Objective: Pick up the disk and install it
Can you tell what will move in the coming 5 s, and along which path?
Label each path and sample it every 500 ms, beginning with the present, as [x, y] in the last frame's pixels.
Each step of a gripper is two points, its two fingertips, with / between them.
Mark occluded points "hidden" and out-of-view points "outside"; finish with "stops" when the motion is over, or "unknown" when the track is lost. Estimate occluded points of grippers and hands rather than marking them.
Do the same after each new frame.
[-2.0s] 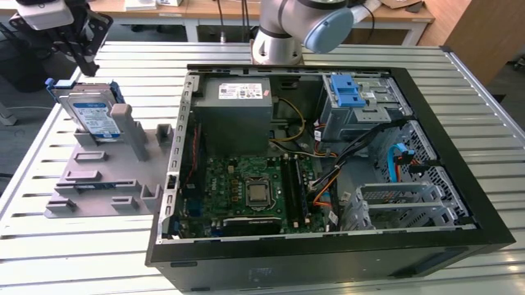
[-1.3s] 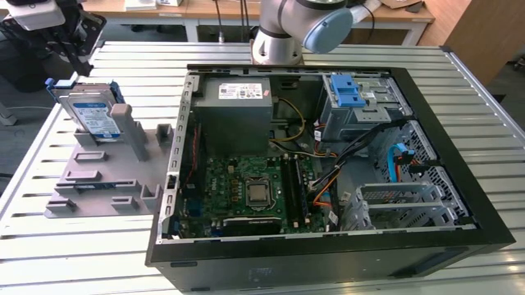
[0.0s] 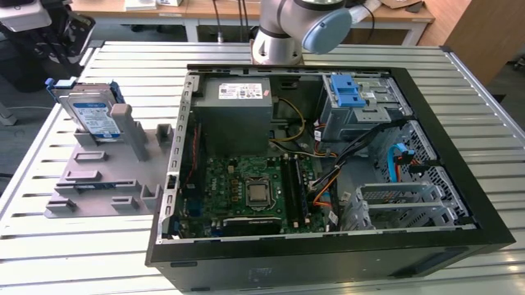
black two-finger gripper: [74, 75]/[78, 75] [70, 76]/[74, 75] [65, 76]/[69, 75] [61, 76]/[65, 75] [59, 76]/[63, 75] stops

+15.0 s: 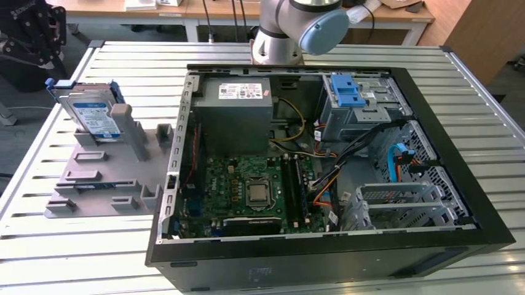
black two-finger gripper: [63, 79]/[66, 76] [63, 79]/[66, 76] [62, 80]/[66, 76] [57, 82]/[69, 74] [53, 85]/[71, 72] [53, 86]/[71, 73] [53, 87]/[71, 74] [54, 88]/[71, 74] [55, 89]/[71, 75] stops

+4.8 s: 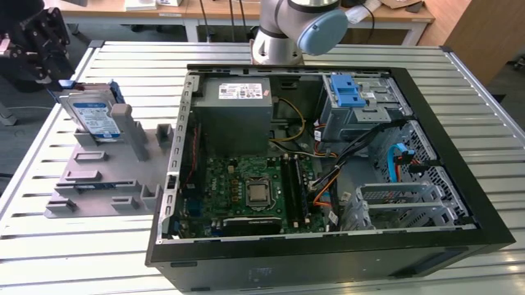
black two-finger gripper: [57, 91]/[72, 77] [57, 92]/[73, 78] [59, 94]/[73, 80] [60, 97]/[74, 82] [61, 99]/[75, 83] [62, 100]/[76, 84] [63, 101]/[77, 85] [63, 102]/[77, 86] stops

